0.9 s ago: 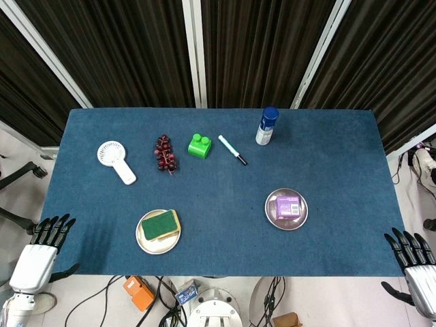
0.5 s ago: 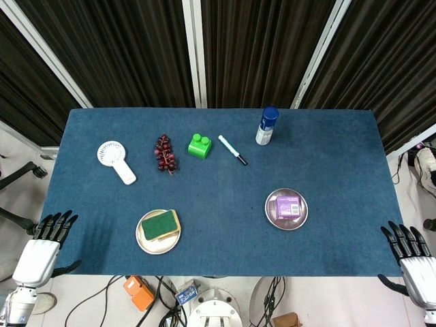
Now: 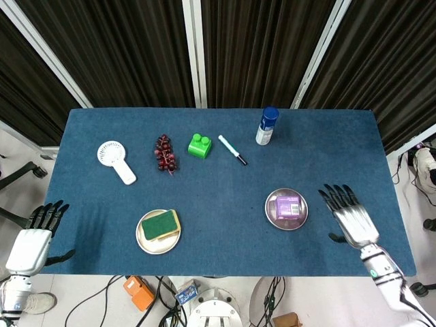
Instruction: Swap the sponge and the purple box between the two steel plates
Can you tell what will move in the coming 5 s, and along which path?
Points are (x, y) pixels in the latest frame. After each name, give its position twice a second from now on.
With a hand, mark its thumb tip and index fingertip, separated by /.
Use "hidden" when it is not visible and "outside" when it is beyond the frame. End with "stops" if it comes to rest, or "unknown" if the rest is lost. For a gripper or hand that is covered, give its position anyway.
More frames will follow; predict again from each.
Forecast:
purple box: (287, 207) (287, 207) (283, 206) (260, 198) (227, 195) (221, 195) stops
green and yellow sponge: (161, 225) (161, 225) (161, 225) (161, 225) (161, 225) (161, 225) (161, 225) (160, 225) (171, 224) (213, 230) (233, 235)
left robot hand: (75, 251)/(69, 204) (74, 251)/(67, 205) (73, 251)/(66, 204) (72, 251)/(65, 205) (73, 254)/(66, 207) (108, 253)/(105, 206) (150, 247)/(152, 212) (158, 241)/(163, 212) (168, 238)/(174, 211) (210, 243)/(217, 217) (238, 258)/(256, 223)
right robot hand: (329, 234)/(319, 190) (295, 221)/(284, 191) (289, 217)/(281, 191) (266, 209)/(257, 182) (236, 210)/(220, 175) (275, 216)/(259, 175) (348, 248)/(346, 202) (364, 257)/(364, 210) (365, 257)/(364, 209) (368, 254)/(368, 206) (371, 252)/(372, 203)

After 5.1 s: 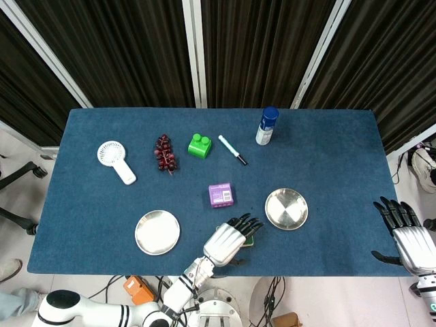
purple box: (221, 195) (221, 195) (217, 197) (208, 204) (171, 221) (158, 225) stops
green and yellow sponge: (234, 236) (234, 236) (234, 236) (234, 236) (234, 236) (234, 236) (234, 236) (234, 236) (236, 231) (290, 203) (290, 205)
left robot hand: (242, 262)/(263, 224) (230, 217)/(234, 176) (223, 213)/(224, 179) (210, 218)/(215, 189) (175, 234)/(179, 208) (160, 246)/(168, 207) (127, 246)/(127, 201) (110, 244)/(106, 200) (108, 243)/(103, 198) (106, 243)/(100, 198) (105, 242)/(99, 197)
right robot hand: (372, 252)/(373, 202) (371, 253)/(373, 204) (374, 253)/(375, 203) (375, 253)/(376, 204) (370, 255)/(371, 205) (345, 255)/(336, 208) (283, 253)/(258, 216) (247, 248)/(225, 214) (246, 243)/(232, 217) (300, 218)/(290, 189) (294, 228)/(284, 187)

